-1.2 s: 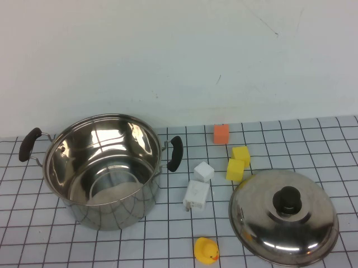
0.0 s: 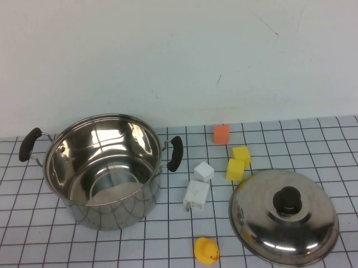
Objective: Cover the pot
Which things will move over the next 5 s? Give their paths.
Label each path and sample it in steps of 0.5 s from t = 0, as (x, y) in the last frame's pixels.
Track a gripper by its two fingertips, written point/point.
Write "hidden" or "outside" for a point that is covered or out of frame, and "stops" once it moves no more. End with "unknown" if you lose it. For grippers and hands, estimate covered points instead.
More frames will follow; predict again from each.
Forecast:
steel pot lid with black knob: (284, 217) (284, 217) (284, 217) (284, 217) (284, 217) (284, 217) (282, 201) (252, 145) (172, 139) (103, 155) (103, 159)
robot's right gripper: outside outside outside (326, 147)/outside (275, 187)/(301, 178) (276, 196)/(301, 189) (280, 189)/(297, 187) (273, 122)/(292, 110) (139, 112)/(156, 99) (73, 120)/(89, 108) (84, 133)/(99, 122)

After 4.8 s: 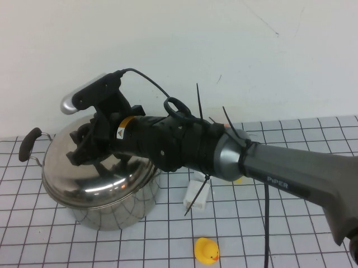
steel pot lid with black knob: (100, 162) (107, 155) (105, 153) (102, 156) stops
robot's right gripper: (77, 135)/(93, 124) (88, 132)/(103, 122) (86, 128)/(102, 118) (82, 133)/(98, 123) (84, 134)/(99, 124) (78, 127)/(100, 113) (155, 109)/(156, 108) (294, 176)/(294, 176) outside outside outside

